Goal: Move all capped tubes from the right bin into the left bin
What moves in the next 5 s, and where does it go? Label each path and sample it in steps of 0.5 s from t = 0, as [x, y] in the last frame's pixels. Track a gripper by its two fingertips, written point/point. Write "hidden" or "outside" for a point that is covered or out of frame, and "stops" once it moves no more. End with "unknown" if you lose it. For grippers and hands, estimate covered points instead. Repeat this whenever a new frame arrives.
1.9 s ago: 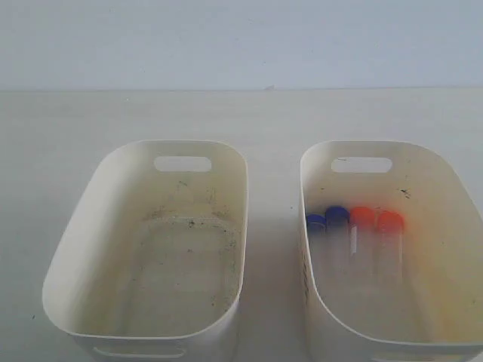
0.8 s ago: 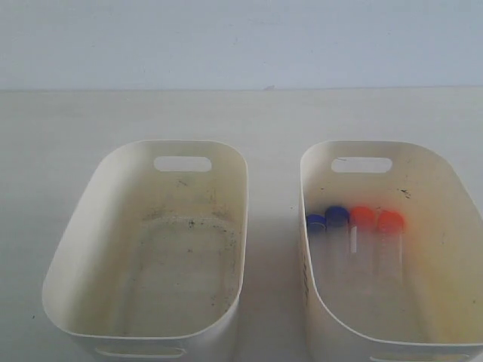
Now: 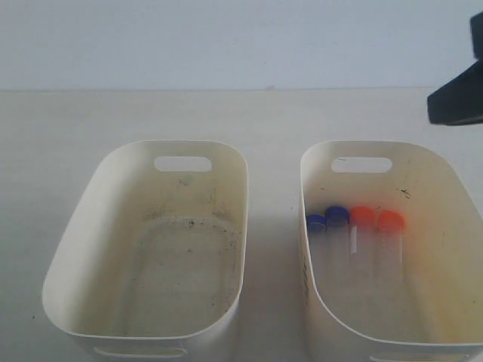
robot's right gripper: [429, 103]/[438, 105] [398, 178]/[409, 177] [372, 250]/[383, 251] [381, 220]/[391, 223] [367, 230]/[376, 231] [362, 235]/[399, 237] [353, 226]/[389, 229] [350, 233]/[386, 235] [347, 230]/[382, 233] [348, 248]/[383, 252] [351, 266]/[386, 268]

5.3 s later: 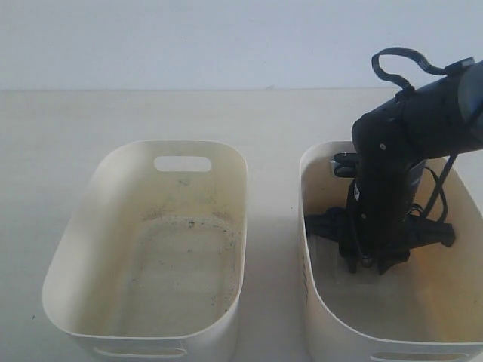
clear tube with orange cap and white label: [364, 247] [379, 215] [399, 165] [268, 146] [200, 177] [188, 259] [161, 287] [131, 297] stops
clear tube with orange cap: [390, 249] [402, 249] stops
robot's right gripper: [354, 265]/[381, 267] [364, 238]/[393, 240] [390, 189]/[423, 191] [235, 173]/[266, 176] [171, 213]/[203, 212] [157, 212]/[207, 210] [306, 162]/[306, 162] [363, 210]/[364, 210] [351, 227]/[351, 227] [356, 227]/[357, 227] [337, 221]/[369, 223]

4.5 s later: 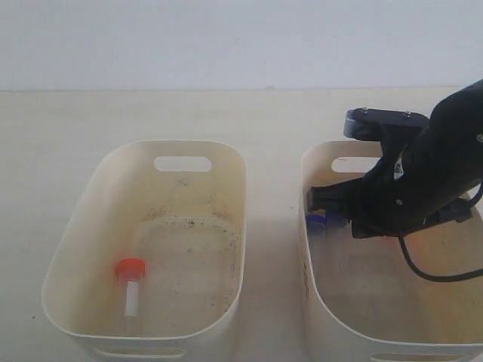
clear tube with blue cap: [337, 244] [337, 244] [337, 244] [337, 244] [341, 244] [354, 244] [363, 242] [365, 191] [256, 139] [213, 161] [196, 213]
robot's right gripper: [356, 227]/[357, 227] [337, 221]/[369, 223] [323, 221]/[381, 226] [328, 240]/[385, 244] [329, 253]/[385, 256] [344, 257]/[369, 257] [345, 258]/[371, 259] [353, 197]/[381, 199] [229, 138]/[259, 141] [190, 183]/[219, 182] [179, 183]/[227, 181]

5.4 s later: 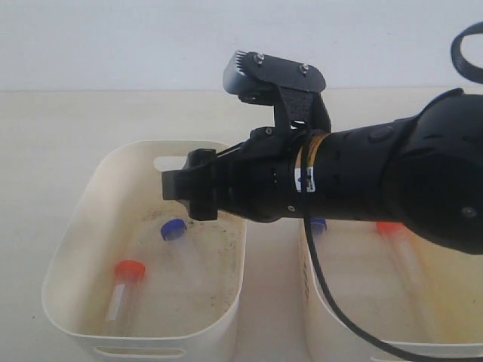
clear tube with blue cap: [185, 253] [162, 269] stops
robot's right gripper: [173, 186]/[233, 183] [273, 146]/[276, 146] [353, 185]/[363, 185] [369, 192]/[379, 192] [357, 223]/[367, 223] [364, 228]/[386, 227] [354, 229]/[399, 228] [352, 247]/[409, 242] [372, 251]/[430, 242] [375, 262]/[432, 250] [375, 275]/[430, 262]

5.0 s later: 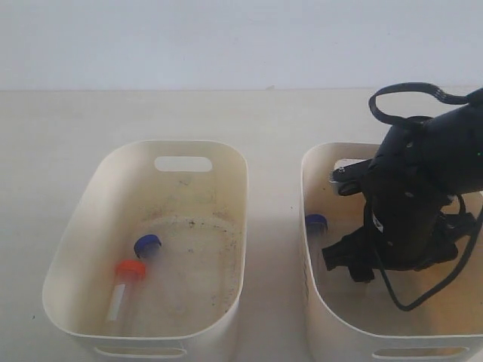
robot's right gripper: [375, 276]/[430, 263] [370, 283]/[424, 267] [360, 274]/[414, 260] [367, 270]/[423, 257] [371, 279]/[427, 265] [363, 290]/[416, 274] [348, 293]/[401, 283] [388, 249]/[425, 236] [390, 264]/[442, 245] [388, 268]/[439, 250] [395, 256]/[427, 245]

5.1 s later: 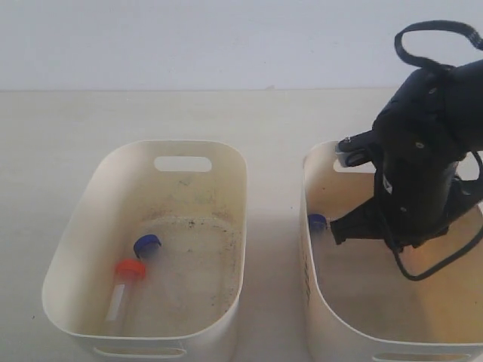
robot's right gripper: [397, 244]/[413, 239] [388, 232]/[388, 232] [394, 252]/[415, 244] [386, 267]/[414, 257] [406, 254]/[432, 240] [408, 255]/[435, 242] [409, 244]/[437, 231] [398, 247]/[419, 237] [399, 256]/[419, 246] [395, 256]/[420, 245] [401, 271]/[425, 259]

